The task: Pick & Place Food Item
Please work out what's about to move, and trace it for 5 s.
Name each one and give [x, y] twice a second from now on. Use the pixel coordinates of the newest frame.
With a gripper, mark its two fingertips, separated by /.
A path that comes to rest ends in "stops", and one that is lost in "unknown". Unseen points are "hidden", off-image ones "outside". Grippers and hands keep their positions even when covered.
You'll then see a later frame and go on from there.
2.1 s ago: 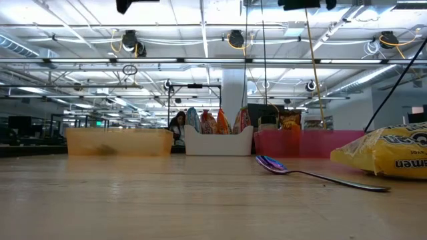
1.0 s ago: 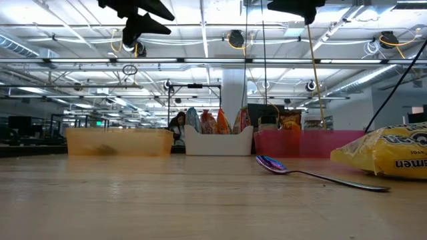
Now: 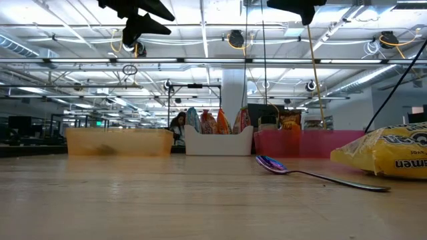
robot's left gripper: [171, 33]/[174, 21] [175, 26]/[178, 12] outside outside [223, 45]/[231, 4] [235, 99]/[252, 61] [247, 132]/[270, 101] [250, 155]/[276, 128] [246, 170]/[273, 145] [250, 167]/[266, 152] [247, 168]/[263, 154]
robot's right gripper: outside/[268, 4] [268, 3]/[268, 13] outside outside [313, 17]/[307, 25] [340, 22]/[326, 50] [345, 24]/[328, 56] [345, 24]/[328, 56] [345, 24]/[328, 56] [341, 27]/[326, 57] [339, 27]/[325, 57]

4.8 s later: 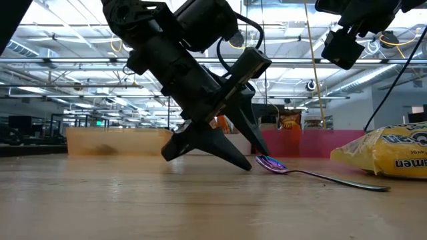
iridescent metal spoon: [316, 174] [316, 174] [315, 174] [295, 135] [250, 39] [210, 13] [179, 41] [156, 78] [141, 99] [129, 109] [117, 119]
robot's left gripper: [246, 169]/[262, 156] [249, 167]/[264, 153] [249, 179]/[262, 168] [252, 163]/[252, 163] [242, 43]/[242, 43] [202, 3]/[202, 3] [168, 34]/[168, 34] [148, 74]/[148, 74] [134, 93]/[134, 93] [119, 103]/[119, 103] [111, 111]/[111, 111]
robot's right gripper: [339, 27]/[325, 57] [336, 29]/[323, 58] [336, 29]/[323, 57] [336, 29]/[323, 57] [337, 33]/[324, 59] [333, 35]/[321, 59] [327, 40]/[317, 61] [318, 44]/[311, 63] [316, 45]/[309, 64] [311, 49]/[306, 66] [304, 54]/[301, 69]

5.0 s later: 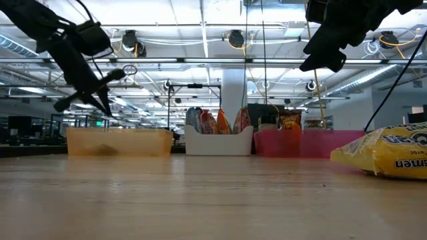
iridescent metal spoon: [117, 119] [116, 128] [116, 135] hidden hidden hidden hidden hidden hidden hidden hidden
robot's left gripper: [111, 111]/[111, 111] [116, 123]/[116, 123] [117, 130]/[117, 130] [116, 130]/[119, 128] [122, 126]/[128, 121] [148, 100]/[152, 92] [153, 0]/outside outside outside outside outside
robot's right gripper: [304, 54]/[301, 69] [304, 54]/[302, 70] [305, 54]/[302, 70] [305, 55]/[302, 70] [305, 55]/[302, 70] [304, 54]/[301, 69] [295, 41]/[293, 59] outside/[264, 17] outside outside [391, 1]/[382, 29]

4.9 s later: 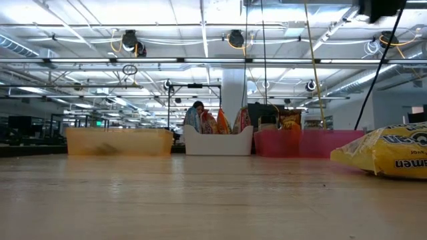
yellow ramen packet: [391, 151] [389, 150] [387, 150] [384, 150] [357, 126] [286, 62] [260, 55] [249, 53] [229, 41] [226, 38] [227, 37]
robot's left gripper: outside outside outside outside outside outside outside [213, 3]/outside [213, 10]/[216, 2] [209, 22]/[213, 15] [209, 20]/[211, 18]
robot's right gripper: outside/[354, 17] outside outside outside [406, 133]/[406, 134] [288, 28]/[288, 28] [264, 18]/[264, 18] [263, 23]/[263, 23] [238, 14]/[238, 14] [224, 2]/[224, 2] [224, 2]/[224, 2]

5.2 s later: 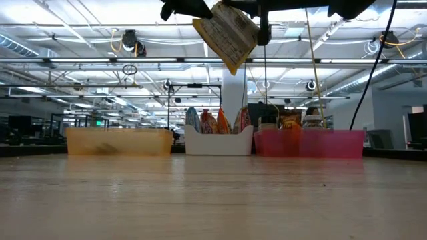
yellow ramen packet: [228, 36] [215, 37] [199, 48] [206, 64] [216, 79] [216, 95] [216, 101] [220, 104] [222, 107] stops
robot's left gripper: [211, 18]/[211, 18] [207, 10]/[207, 10] [189, 18]/[189, 18] [196, 42]/[196, 42] [208, 57]/[208, 57] [209, 73]/[209, 73] [210, 83]/[210, 83] [213, 85]/[213, 85] [215, 88]/[215, 88] stops
robot's right gripper: [224, 2]/[224, 2] outside/[228, 2] outside/[235, 2] [235, 4]/[236, 23] [250, 23]/[252, 38] [256, 33]/[259, 47] [257, 36]/[260, 49] [245, 61]/[246, 72] [231, 102]/[232, 104] [229, 115]/[229, 115] [227, 130]/[227, 130]

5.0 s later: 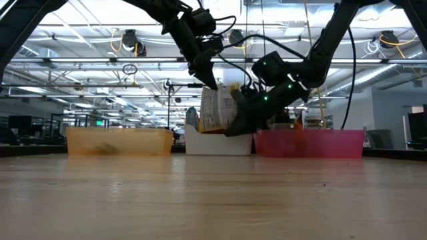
yellow ramen packet: [221, 109] [222, 109] [221, 117] [222, 118] [222, 118] [221, 119] [218, 124] [222, 123] stops
robot's left gripper: [216, 88]/[216, 88] [216, 88]/[216, 88] [215, 96]/[215, 96] [215, 97]/[215, 97] [216, 98]/[216, 98] [214, 101]/[214, 101] [211, 110]/[211, 110] [215, 109]/[215, 109] stops
robot's right gripper: [227, 130]/[227, 130] [227, 128]/[227, 128] [229, 129]/[229, 129] [230, 131]/[230, 131] [229, 132]/[229, 132] [228, 128]/[228, 128] [222, 116]/[222, 116] [234, 131]/[234, 131] [232, 129]/[232, 129] [233, 112]/[233, 112] [236, 127]/[236, 127]

